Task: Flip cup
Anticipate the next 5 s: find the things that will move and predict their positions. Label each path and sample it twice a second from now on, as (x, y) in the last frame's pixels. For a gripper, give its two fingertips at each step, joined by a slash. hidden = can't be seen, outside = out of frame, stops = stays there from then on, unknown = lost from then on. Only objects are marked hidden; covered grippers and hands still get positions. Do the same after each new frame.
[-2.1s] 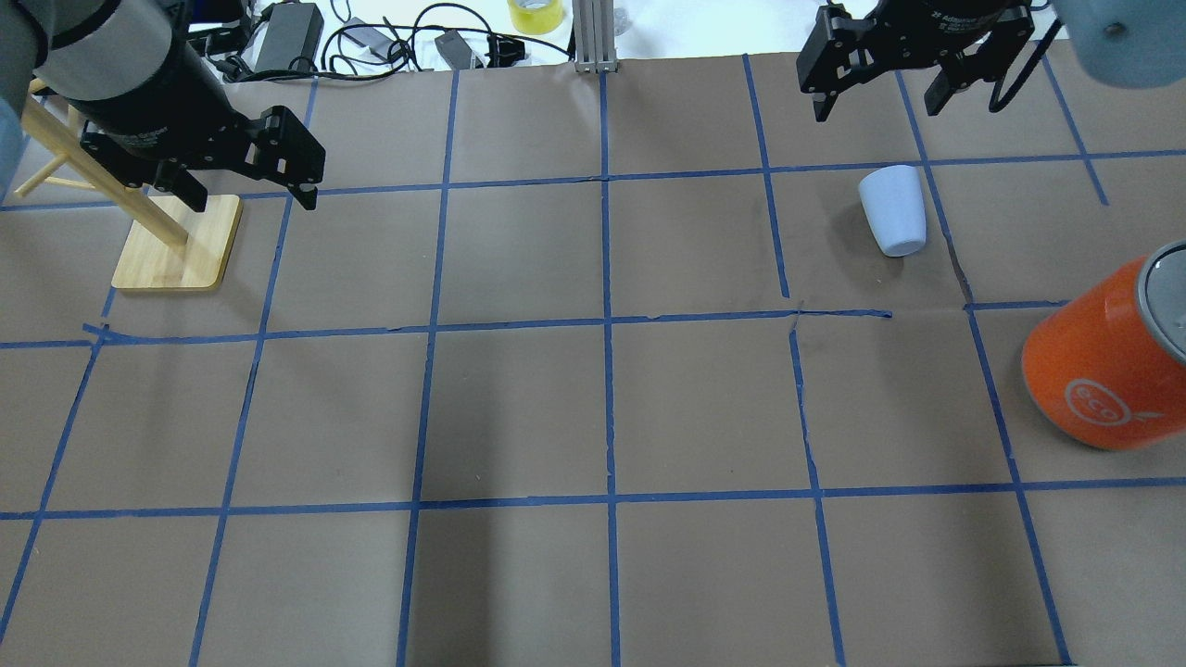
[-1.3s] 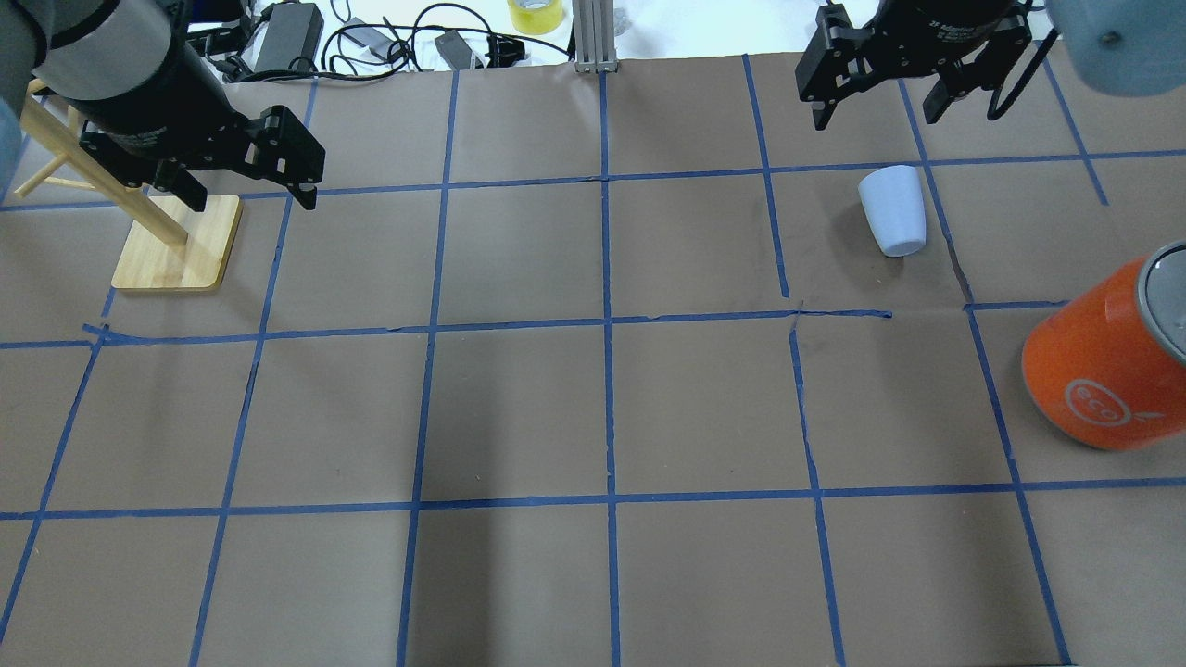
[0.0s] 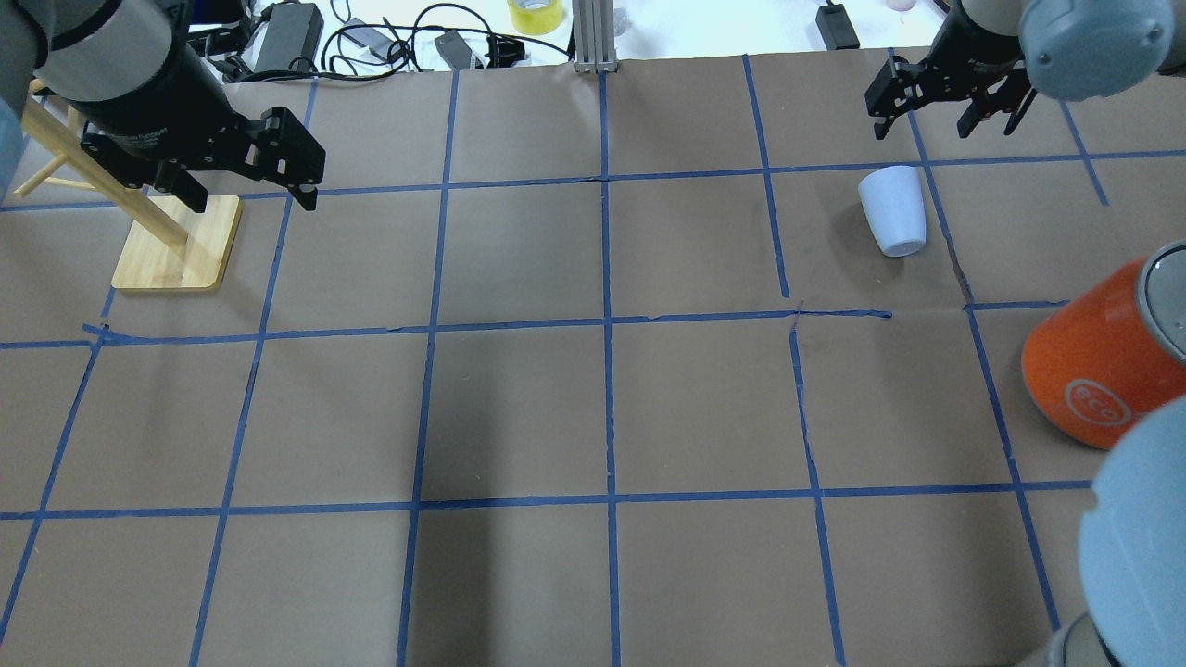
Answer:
pale blue cup: (893, 209) (893, 209) (863, 205) (829, 200) (792, 199) (658, 228) (569, 269) stops
robot's left gripper: (209, 205)/(310, 201) (209, 205)/(309, 201) (209, 205)/(309, 201) (209, 205)/(309, 201) (209, 205)/(309, 201) (208, 203)/(309, 200) (208, 203)/(309, 199) (208, 203)/(308, 199) (204, 200)/(305, 197) (205, 187)/(297, 166) (301, 206)/(355, 164)
robot's right gripper: (871, 150)/(940, 149) (855, 189)/(914, 184) (851, 193)/(904, 188) (809, 179)/(859, 165) (673, 215)/(709, 178) (568, 257)/(575, 206) (534, 292)/(535, 242) (539, 298)/(538, 238) (579, 251)/(583, 181) (728, 211)/(754, 135) (774, 197)/(843, 143)

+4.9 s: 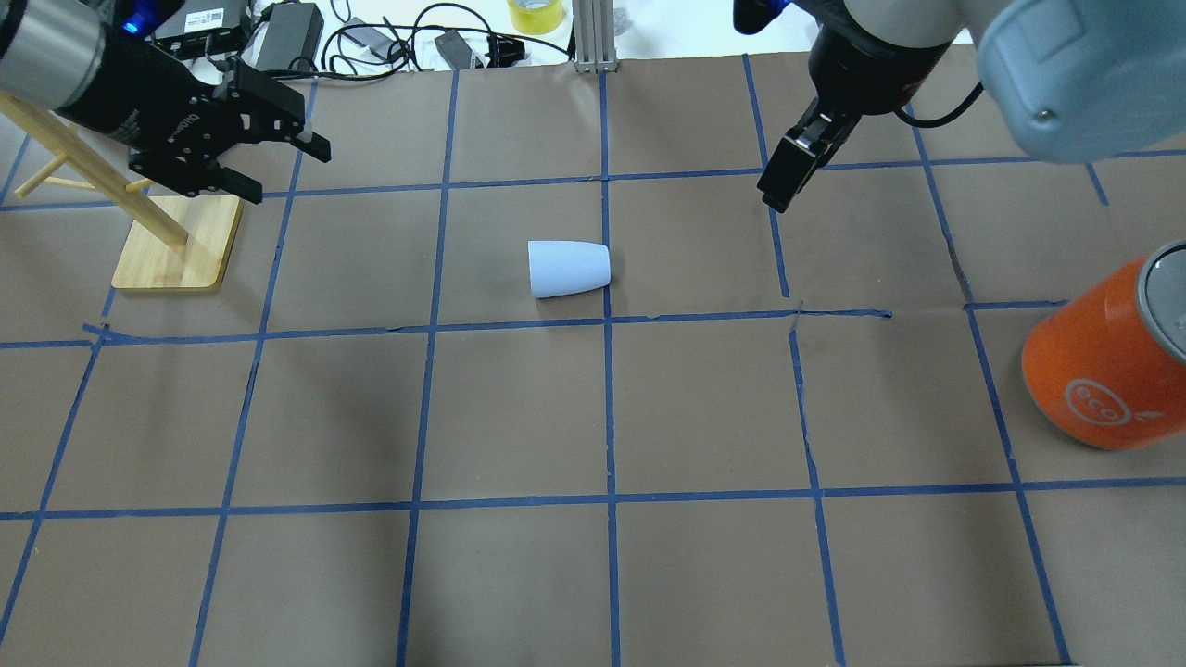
pale blue cup: (569, 269) (569, 269) (569, 269) (569, 269) (569, 269) (569, 269) (566, 266) (559, 259) (509, 239) (406, 220) (348, 208)
robot's left gripper: (263, 195)/(326, 155) (382, 228)/(417, 189) (475, 256)/(502, 223) (521, 276)/(549, 246) (529, 265)/(555, 229) (544, 259)/(561, 230) (550, 253)/(561, 235) (551, 241)/(553, 238) (508, 206)/(510, 204) (400, 197)/(404, 196) (356, 191)/(360, 191)
robot's right gripper: (775, 202)/(831, 138) (787, 186)/(882, 156) (801, 188)/(908, 177) (795, 181)/(903, 174) (788, 164)/(893, 158) stops

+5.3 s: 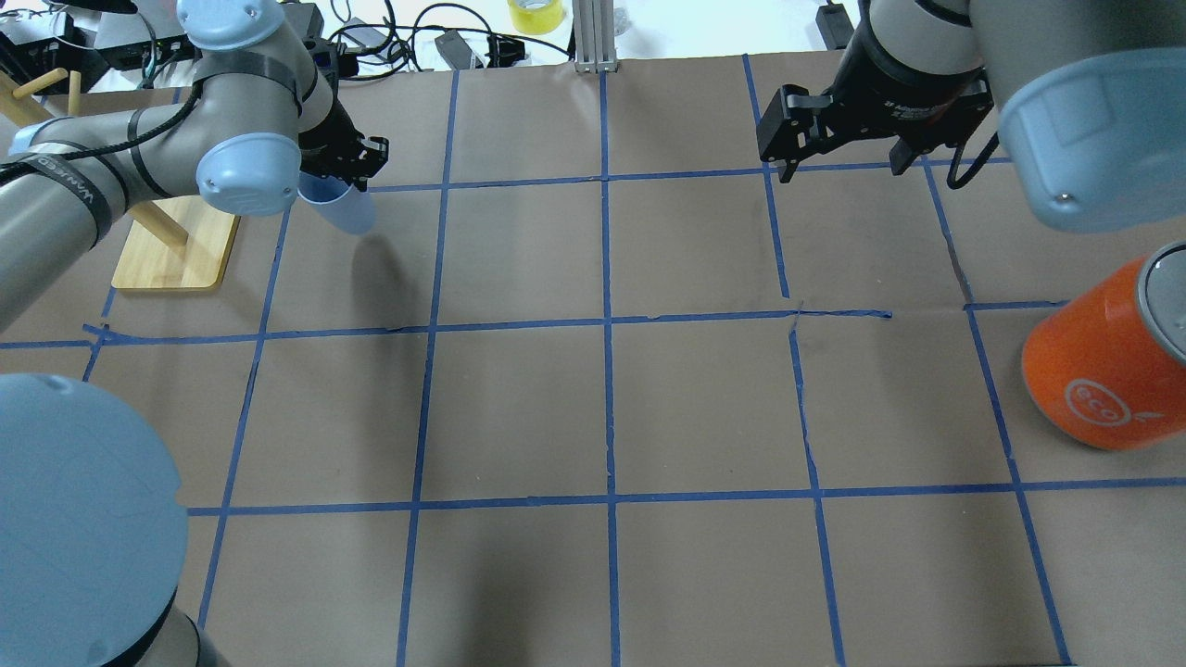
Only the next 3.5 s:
robot's left gripper: (358, 186)/(362, 186) (358, 193)/(361, 193) (356, 206)/(360, 206) (318, 198)/(368, 199) (266, 183)/(348, 183) (268, 194)/(368, 197) (236, 198)/(341, 200) (233, 201)/(338, 202)

